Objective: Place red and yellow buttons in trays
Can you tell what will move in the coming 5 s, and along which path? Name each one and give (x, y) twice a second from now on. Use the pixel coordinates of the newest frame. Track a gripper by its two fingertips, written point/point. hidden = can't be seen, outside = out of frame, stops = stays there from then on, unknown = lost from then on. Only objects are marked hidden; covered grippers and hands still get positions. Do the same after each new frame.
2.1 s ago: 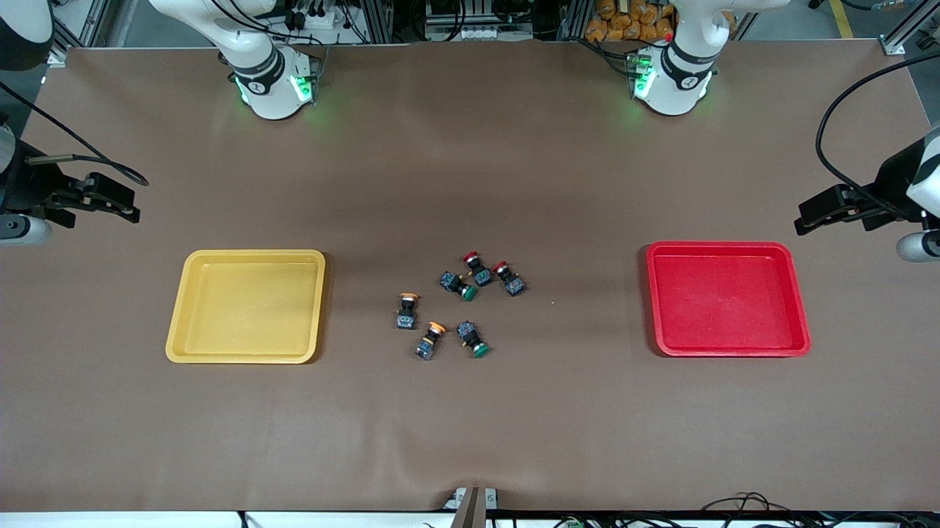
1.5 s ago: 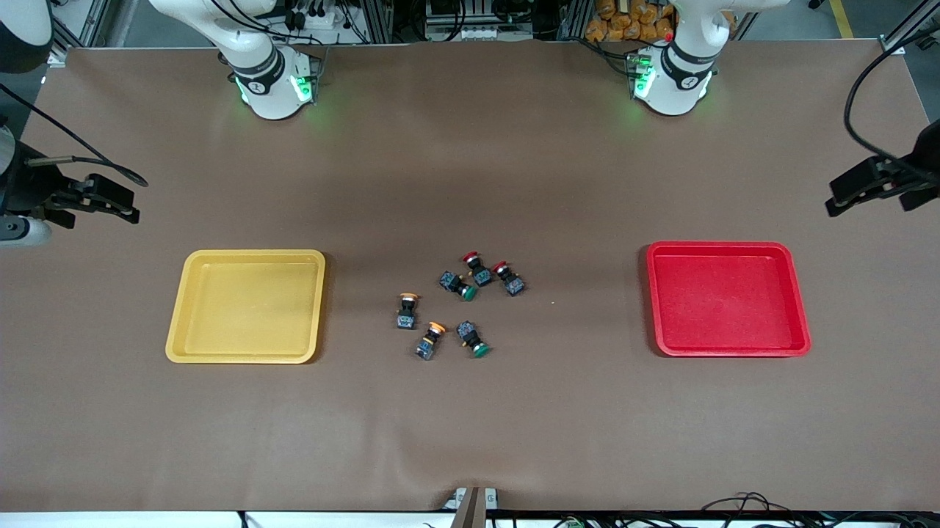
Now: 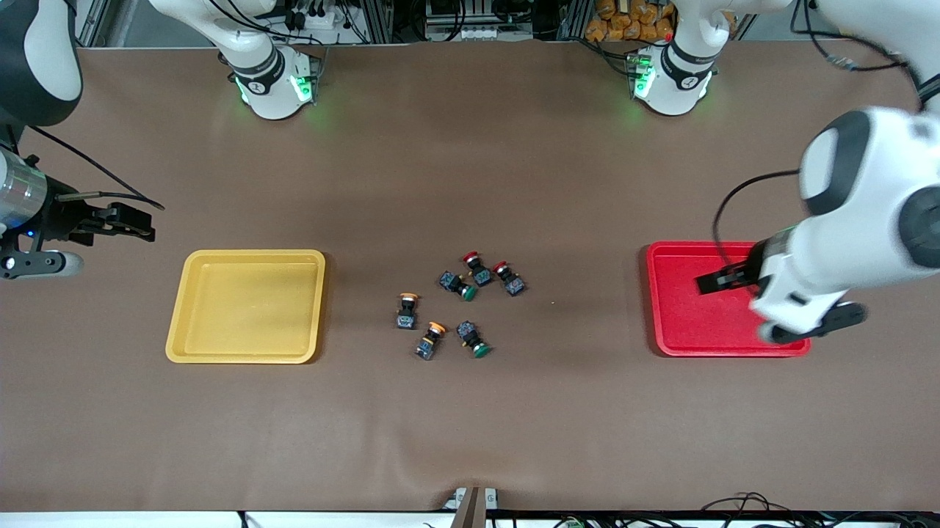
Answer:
robot's left gripper: (701, 287)/(752, 272) (638, 308)/(684, 293) (594, 327)/(634, 307) (563, 337)/(600, 315) (533, 340)/(567, 317) (503, 329)/(536, 307) (498, 297)/(531, 277) (503, 290)/(536, 271) (500, 294)/(532, 274) (507, 289)/(523, 279) (509, 293)/(523, 284)
robot's right gripper: (96, 240)/(152, 236) (96, 240)/(152, 236) (103, 242)/(159, 239) (125, 260)/(178, 257) (141, 262)/(193, 261) (155, 267)/(205, 267) (159, 268)/(209, 267) (161, 268)/(211, 267) (175, 269)/(225, 269) (176, 271)/(226, 272) (195, 275)/(241, 279)

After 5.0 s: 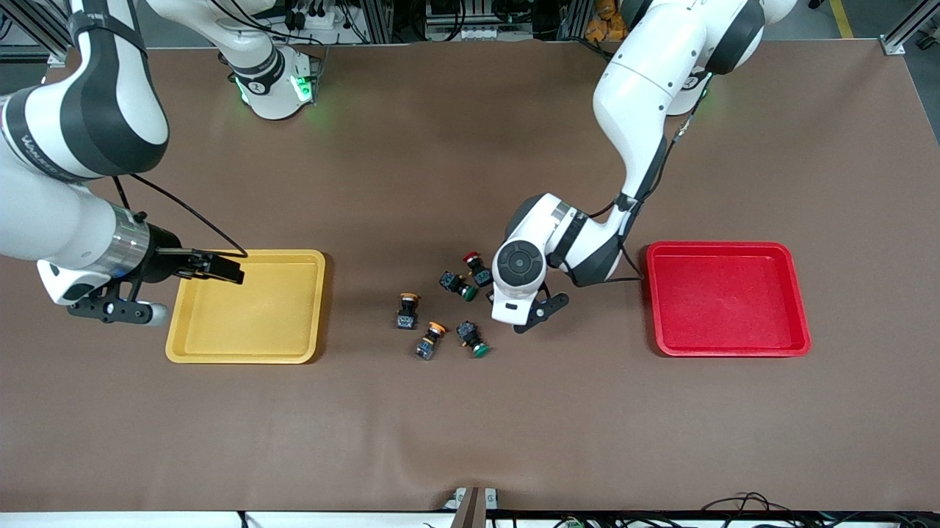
red push button: hidden (582, 308) (669, 323) (731, 328) (733, 330) (733, 329) (733, 329) hidden (733, 329) stops
yellow push button: (407, 311) (407, 311) (407, 311) (407, 311) (407, 311) (407, 311) hidden hidden (324, 314) (257, 321) (230, 318)
robot's left gripper: (510, 293)/(523, 284) (568, 315)/(584, 306) (673, 336)/(691, 332) (730, 335)/(750, 334) (727, 338)/(747, 338) (717, 339)/(760, 341) (699, 336)/(744, 333) (635, 323)/(675, 311) (560, 291)/(598, 276) (495, 265)/(530, 249) (470, 260)/(504, 244)
robot's right gripper: (195, 275)/(242, 280) (254, 310)/(296, 322) (300, 336)/(340, 350) (341, 341)/(379, 353) (365, 331)/(402, 341) (383, 320)/(420, 328) (392, 316)/(418, 321) (388, 311)/(405, 315) (313, 320)/(331, 324) (253, 327)/(271, 331) (199, 327)/(216, 329)

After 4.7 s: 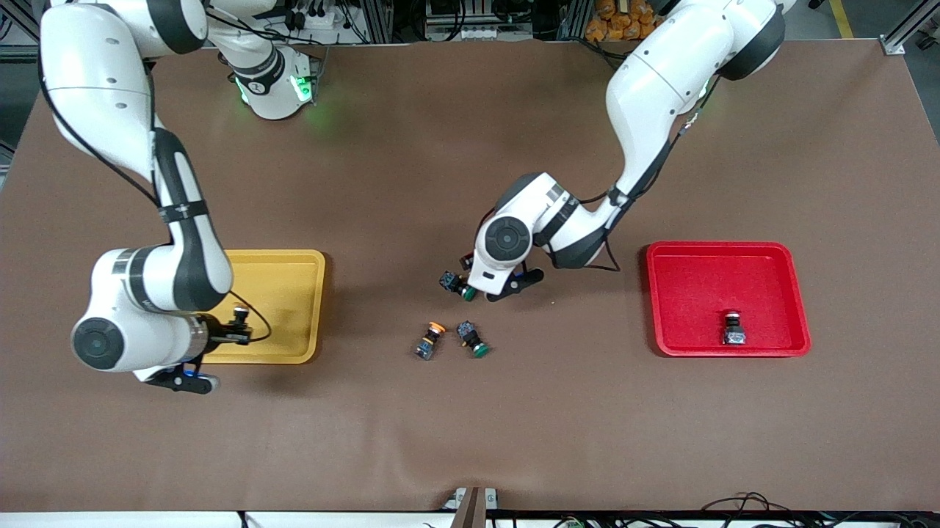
yellow push button: (239, 321) (222, 316) (218, 313) (222, 312) (222, 312) hidden hidden (222, 312) stops
robot's left gripper: (476, 261)/(510, 245) (472, 261)/(505, 246) (473, 270)/(506, 254) (473, 274)/(505, 259) (483, 271)/(496, 265) (514, 300)/(526, 294) (602, 315)/(616, 310) (670, 323)/(685, 321) (676, 319)/(691, 317) (669, 321)/(706, 318) (679, 325)/(723, 321)
robot's right gripper: (231, 328)/(249, 331) (197, 328)/(213, 329) (212, 319)/(229, 320) (200, 320)/(236, 322) (209, 321)/(247, 326) (238, 318)/(276, 330) (287, 320)/(324, 338) (348, 337)/(381, 358) (384, 343)/(416, 365) (404, 342)/(435, 363) (416, 338)/(441, 354)

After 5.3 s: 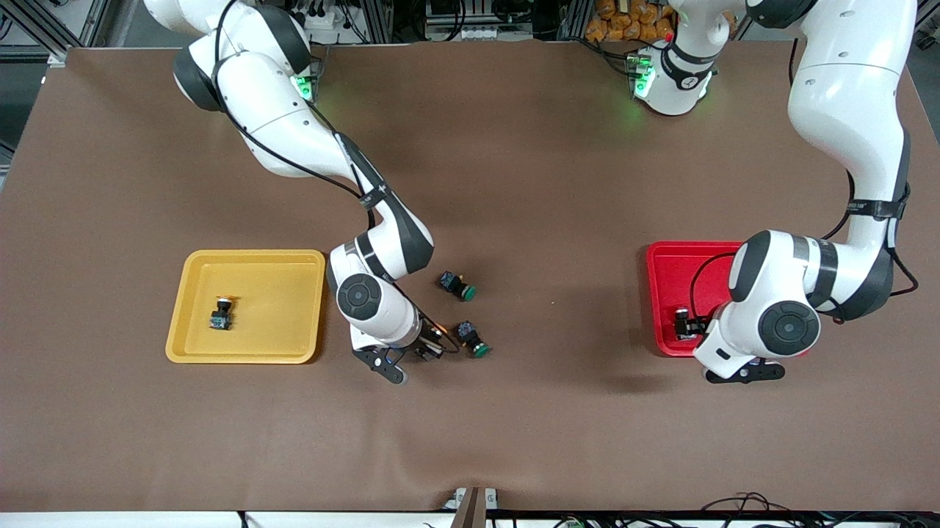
yellow push button: (430, 340) (386, 333) (342, 327) (294, 326) (270, 323) stops
robot's left gripper: (688, 326)/(733, 322) (692, 328)/(738, 323) (775, 323)/(824, 308) (805, 289)/(857, 274) (805, 243)/(868, 236) (819, 218)/(887, 215) stops
robot's right gripper: (423, 342)/(435, 350) (402, 335)/(413, 342) (331, 326)/(343, 334) (283, 324)/(296, 330) (262, 324)/(275, 326) (256, 319)/(271, 321) (237, 318)/(273, 323) (219, 321)/(258, 324) (144, 311)/(188, 317) (68, 267)/(123, 272) (16, 185)/(79, 190)

